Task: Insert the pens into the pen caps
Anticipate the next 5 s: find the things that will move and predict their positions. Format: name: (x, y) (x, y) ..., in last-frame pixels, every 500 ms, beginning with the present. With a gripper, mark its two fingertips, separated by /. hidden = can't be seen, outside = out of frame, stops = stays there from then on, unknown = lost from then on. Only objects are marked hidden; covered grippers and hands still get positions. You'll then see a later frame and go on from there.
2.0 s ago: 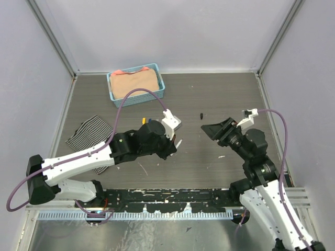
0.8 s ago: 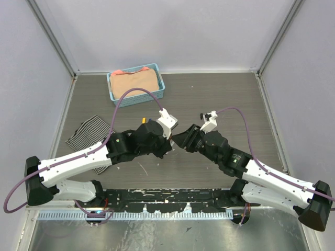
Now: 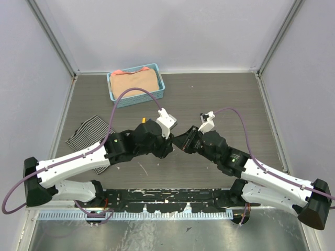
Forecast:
white marker pen: (170, 145) (170, 145) (171, 146) (164, 143) (154, 139) (147, 135) (147, 136) (147, 136) (147, 136) (146, 135) (149, 129)
robot's left gripper: (167, 144)/(172, 149) (168, 145)/(173, 150) (170, 149)/(170, 149) (163, 145)/(163, 145) (153, 144)/(153, 144) (144, 140)/(144, 140) (144, 141)/(144, 141) (144, 142)/(144, 142) (144, 142)/(144, 142) (142, 141)/(142, 141) (148, 134)/(148, 134)
robot's right gripper: (171, 139)/(172, 140) (171, 139)/(172, 139) (171, 137)/(172, 138) (181, 120)/(190, 122) (196, 112)/(209, 115) (196, 111)/(203, 112) (201, 113)/(206, 113) (201, 114)/(205, 114) (201, 116)/(204, 116) (201, 117)/(204, 117) (199, 104)/(201, 105)

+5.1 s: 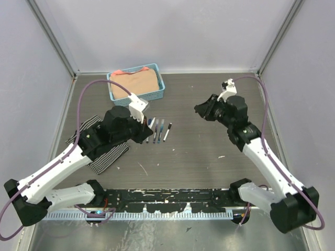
white marker pen: (150, 127) (166, 132) (167, 131) (167, 131) (167, 131) (167, 131) stops
black pen cap: (196, 110) (185, 117) (179, 116) (176, 114) (175, 114) (174, 115) (173, 115) (172, 116) stops
robot's left gripper: (152, 131)/(152, 131) (168, 134)/(168, 134) (170, 134)/(170, 134) (170, 134)/(170, 134) (170, 134)/(170, 134) stops
robot's right gripper: (196, 107)/(198, 107) (185, 114)/(187, 114) (181, 111)/(182, 111) (177, 112)/(177, 111) (174, 112)/(175, 112) (173, 113)/(174, 112) (173, 112)/(174, 112) (172, 113)/(173, 113) stops

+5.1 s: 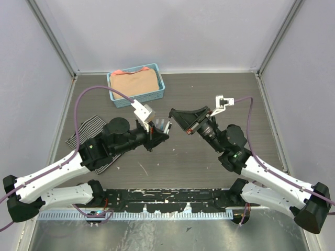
robot's right gripper: (171, 111)/(172, 110) (172, 111)/(172, 110) (171, 112)/(172, 111) (171, 112)/(172, 111) (170, 113)/(171, 113) (170, 113)/(171, 113) (169, 114)/(170, 114) (169, 115)/(170, 114) (169, 115)/(171, 114) (169, 116)/(170, 115) (167, 117)/(168, 116)

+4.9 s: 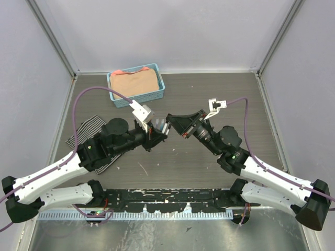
white marker pen: (163, 132) (163, 132) (161, 130) (162, 122) (162, 122) (161, 122) (162, 122) (162, 127) (159, 136) (156, 137) (159, 128)
black pen cap: (167, 119) (166, 120) (165, 118) (165, 111) (164, 110) hidden (164, 111) (165, 112) hidden hidden (162, 117)
robot's left gripper: (166, 134)/(166, 134) (165, 135)/(165, 135) (164, 134)/(164, 134) (166, 127)/(166, 127) (165, 126)/(165, 126) (166, 127)/(166, 127) (166, 127)/(166, 127) (166, 128)/(166, 128) (158, 142)/(158, 142) (160, 140)/(160, 140) (164, 132)/(164, 132)
robot's right gripper: (167, 117)/(168, 116) (166, 119)/(167, 118) (164, 118)/(166, 117) (160, 124)/(166, 120) (168, 107)/(180, 104) (157, 107)/(167, 104) (160, 106)/(164, 105) (162, 110)/(164, 110) (156, 126)/(158, 127) (157, 122)/(160, 123) (165, 124)/(177, 120)

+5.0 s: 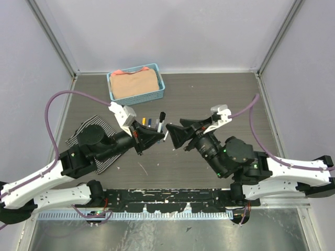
white marker pen: (160, 128) (163, 140) (166, 139) (170, 134) hidden hidden hidden hidden (177, 136) stops
black pen cap: (162, 117) (168, 130) (171, 130) (175, 125) hidden hidden hidden hidden (181, 130) stops
robot's left gripper: (164, 133)/(164, 133) (166, 144)/(166, 144) (168, 143)/(168, 143) (172, 140)/(172, 140) (179, 143)/(179, 143) (178, 140)/(178, 140) (174, 140)/(175, 140) (172, 138)/(178, 141) (162, 118)/(180, 125) (107, 116)/(128, 117) (85, 131)/(106, 129)
robot's right gripper: (167, 124)/(179, 119) (183, 133)/(197, 127) (196, 124)/(212, 122) (212, 102)/(226, 106) (217, 118)/(230, 124) (218, 125)/(232, 131) (218, 127)/(232, 133) (218, 127)/(232, 133) (219, 127)/(236, 130) (227, 126)/(246, 128) (228, 127)/(246, 131)

